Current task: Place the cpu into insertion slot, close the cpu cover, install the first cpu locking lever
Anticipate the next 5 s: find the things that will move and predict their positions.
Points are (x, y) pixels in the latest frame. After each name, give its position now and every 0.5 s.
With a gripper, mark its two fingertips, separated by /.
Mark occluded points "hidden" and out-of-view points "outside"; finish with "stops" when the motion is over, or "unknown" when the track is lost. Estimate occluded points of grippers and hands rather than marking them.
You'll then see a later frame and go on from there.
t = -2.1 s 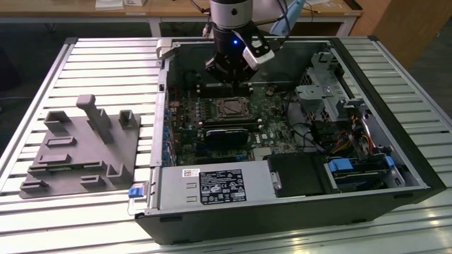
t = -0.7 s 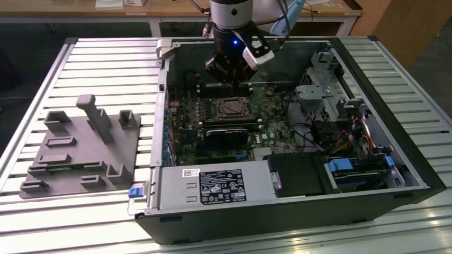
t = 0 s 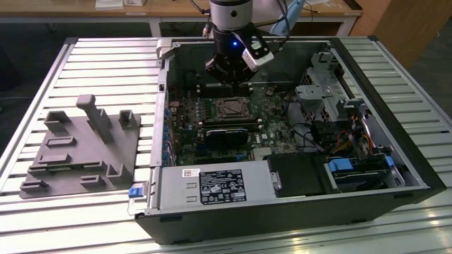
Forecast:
gripper: (236, 97)/(236, 97) (236, 98)/(236, 98) (236, 99)/(236, 99) (236, 101)/(236, 101) (237, 101)/(236, 101) (237, 103)/(237, 103) (237, 105)/(237, 105) (238, 107)/(237, 107) (237, 106)/(237, 106) (237, 109)/(237, 109) (236, 111)/(236, 111)

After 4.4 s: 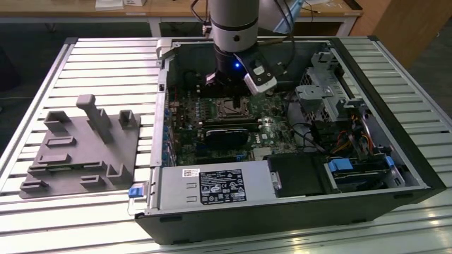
gripper: (237, 109)/(237, 109) (237, 110)/(237, 110) (235, 112)/(235, 112) (234, 112)/(234, 112) (234, 112)/(234, 112) (234, 113)/(234, 113) (234, 114)/(234, 114) (233, 115)/(233, 115) (232, 116)/(232, 116) stops

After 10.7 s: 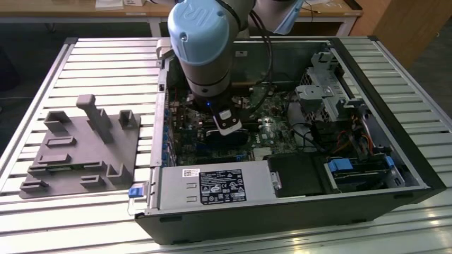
gripper: (219, 120)/(218, 120) (218, 120)/(218, 120) (218, 120)/(218, 120) (218, 120)/(218, 120) (218, 117)/(218, 117) (219, 114)/(218, 114) (219, 112)/(219, 112) (221, 113)/(221, 113) (225, 115)/(225, 115) (230, 115)/(230, 115) (233, 114)/(233, 114)

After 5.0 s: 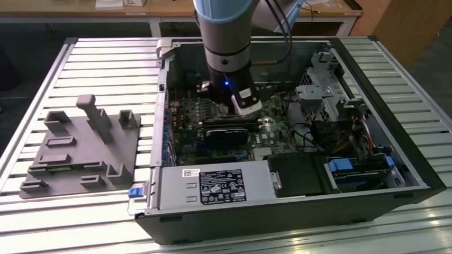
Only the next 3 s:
gripper: (233, 114)/(233, 114) (234, 112)/(234, 112) (236, 112)/(236, 112) (238, 112)/(238, 112) (238, 109)/(238, 109) stops

